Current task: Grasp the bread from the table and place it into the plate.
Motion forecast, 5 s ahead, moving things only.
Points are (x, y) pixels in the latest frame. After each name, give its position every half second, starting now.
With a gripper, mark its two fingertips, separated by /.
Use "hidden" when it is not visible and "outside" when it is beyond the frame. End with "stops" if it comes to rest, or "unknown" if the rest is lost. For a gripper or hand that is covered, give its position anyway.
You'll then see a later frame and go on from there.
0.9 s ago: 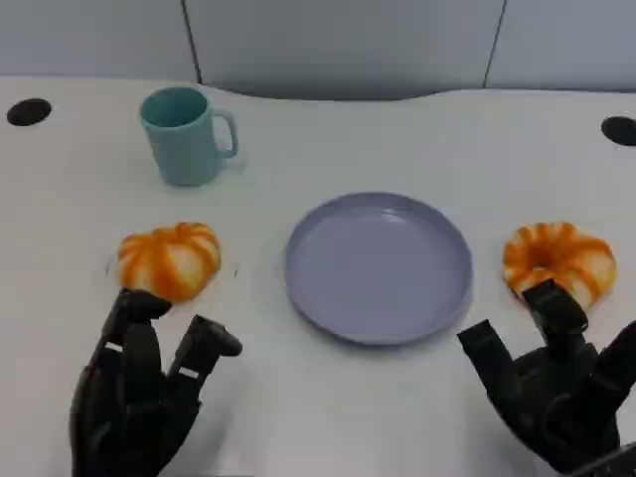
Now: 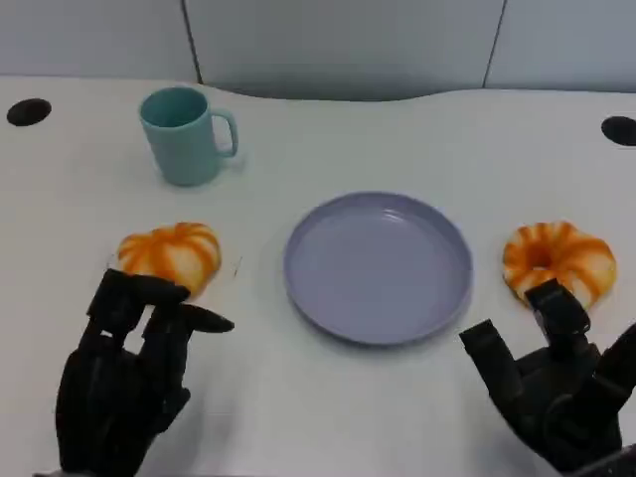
orange striped bread: (169, 262) (169, 262) (169, 262) (169, 262) (169, 262) (169, 262) (169, 262) (166, 264) (166, 230) (191, 164) (294, 184)
left gripper: (188, 293)/(233, 326) (189, 249)/(206, 164) (156, 279)/(191, 188) (147, 292)/(182, 203) (153, 291)/(186, 212) (161, 290)/(194, 222) (164, 289)/(198, 230) (158, 290)/(196, 235) (151, 262)/(191, 205) (167, 208)/(212, 148) (261, 226)/(316, 177)
right gripper: (474, 329)/(540, 286) (468, 323)/(534, 282) (468, 309)/(534, 269) (468, 304)/(535, 265) (466, 306)/(532, 267) (462, 310)/(529, 269) (462, 318)/(530, 274) (465, 322)/(532, 279) (463, 321)/(531, 279) (458, 314)/(525, 274) (459, 311)/(526, 272)

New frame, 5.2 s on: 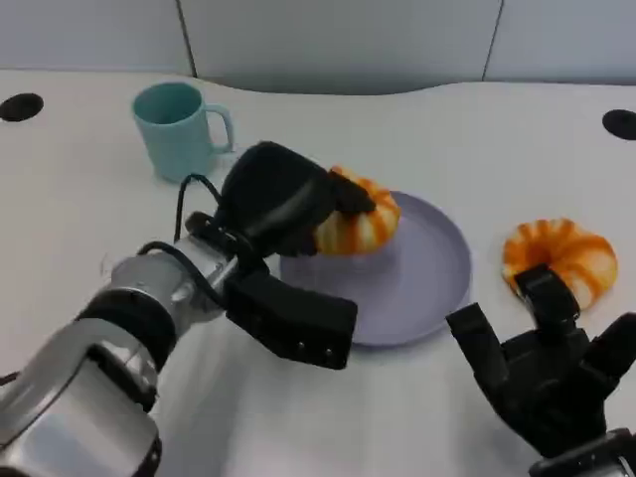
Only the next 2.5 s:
orange striped bread: (351, 211) (352, 248) (346, 257) stops
left gripper: (315, 249)/(374, 207) (316, 273)/(377, 208) (331, 250)/(368, 145) (331, 215)/(350, 136) (241, 190)/(283, 244) (161, 298)/(225, 341)
right gripper: (460, 310)/(529, 271) (460, 314)/(529, 273) (454, 310)/(521, 270) (450, 311)/(517, 270) (448, 315)/(514, 273) (453, 318)/(520, 276)

